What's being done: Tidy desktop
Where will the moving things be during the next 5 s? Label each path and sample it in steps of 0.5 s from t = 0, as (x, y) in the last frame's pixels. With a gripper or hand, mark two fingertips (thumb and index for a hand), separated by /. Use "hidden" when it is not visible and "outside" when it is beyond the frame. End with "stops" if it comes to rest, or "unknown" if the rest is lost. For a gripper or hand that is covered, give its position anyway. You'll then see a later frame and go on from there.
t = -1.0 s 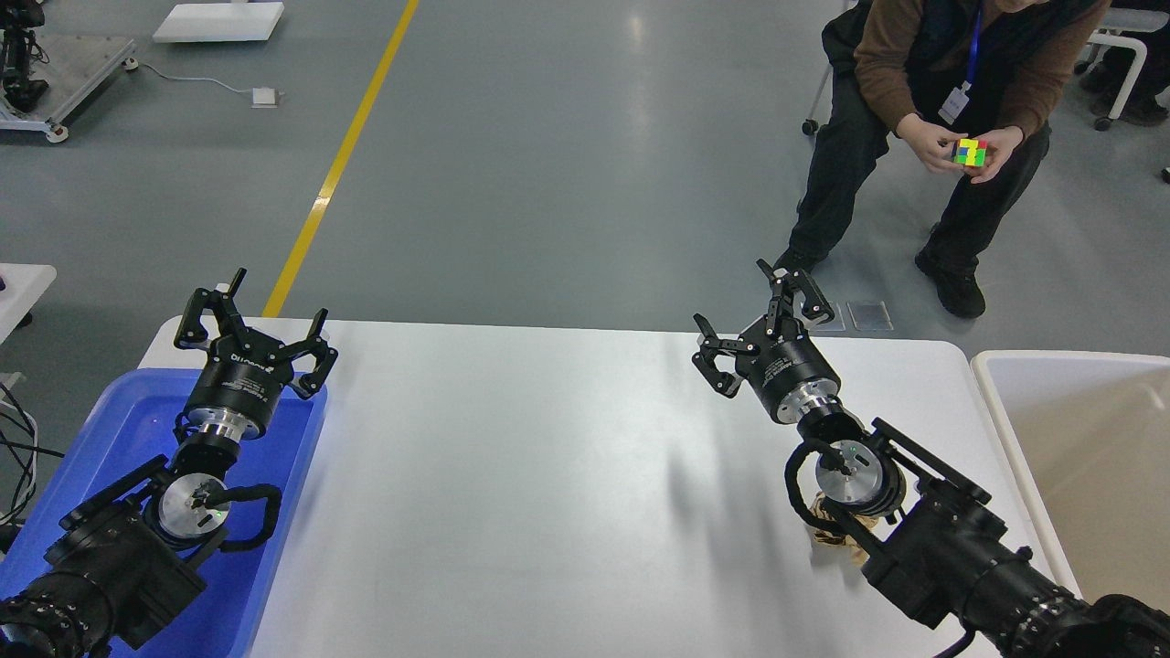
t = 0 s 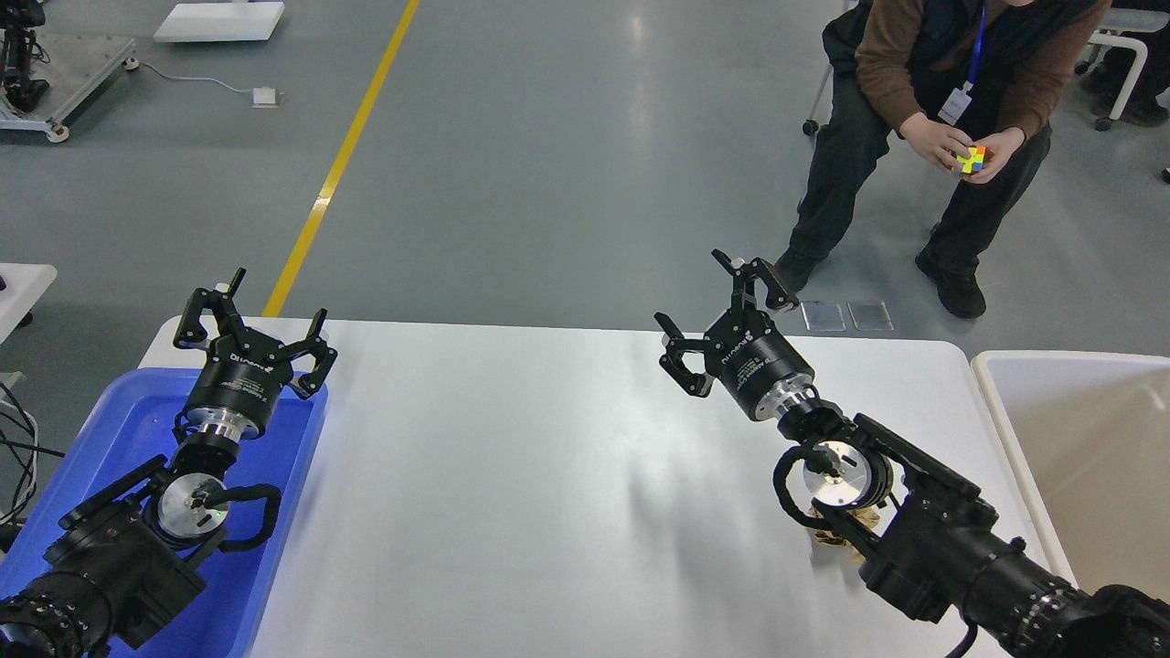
crumpled brown paper ball: (843, 521) (843, 521) (843, 521) (843, 521) (843, 521) (844, 521) (848, 518) (845, 514) (849, 500) (891, 452) (980, 379)
hand on the left: (969, 143)/(963, 163) (967, 141)/(965, 163) (965, 148)/(958, 168) (957, 139)/(961, 165) (958, 143)/(954, 173) (965, 148)/(964, 167) (954, 144)/(955, 168) (954, 139)/(951, 168) stops
robot's right gripper: (724, 251)/(671, 307) (708, 226)/(681, 295) (723, 326)/(754, 364) (775, 413)/(826, 418) (799, 460)/(852, 458) (818, 491)/(871, 489) (814, 494)/(865, 493) (813, 492)/(841, 491) (834, 492)/(834, 492) (867, 436)/(867, 436) (946, 345)/(946, 345)

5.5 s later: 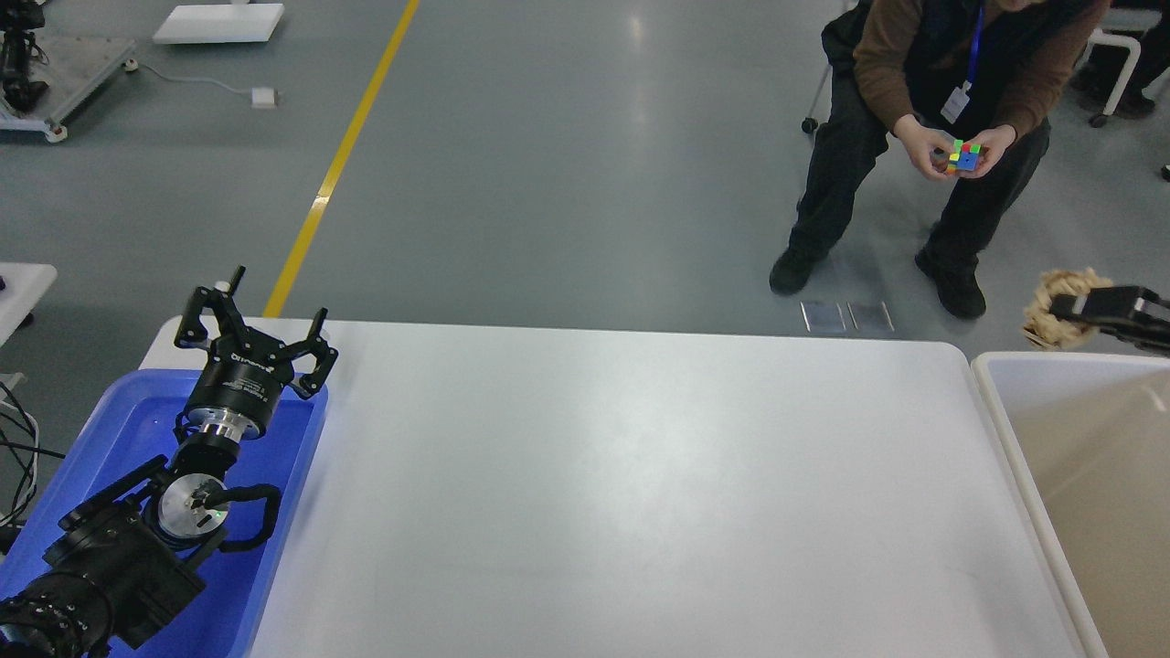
crumpled brown paper ball: (1064, 309) (1156, 379) hidden (1150, 515) (1131, 519) (1113, 517) hidden hidden hidden hidden hidden
robot's right gripper: (1056, 289)/(1056, 289) outside outside outside outside/(1160, 552) (1160, 490)/(1131, 557) (1158, 453)/(1127, 519) (1168, 351)/(1125, 416) (1077, 234)/(1019, 298) (974, 176)/(909, 237) (872, 182)/(806, 233)

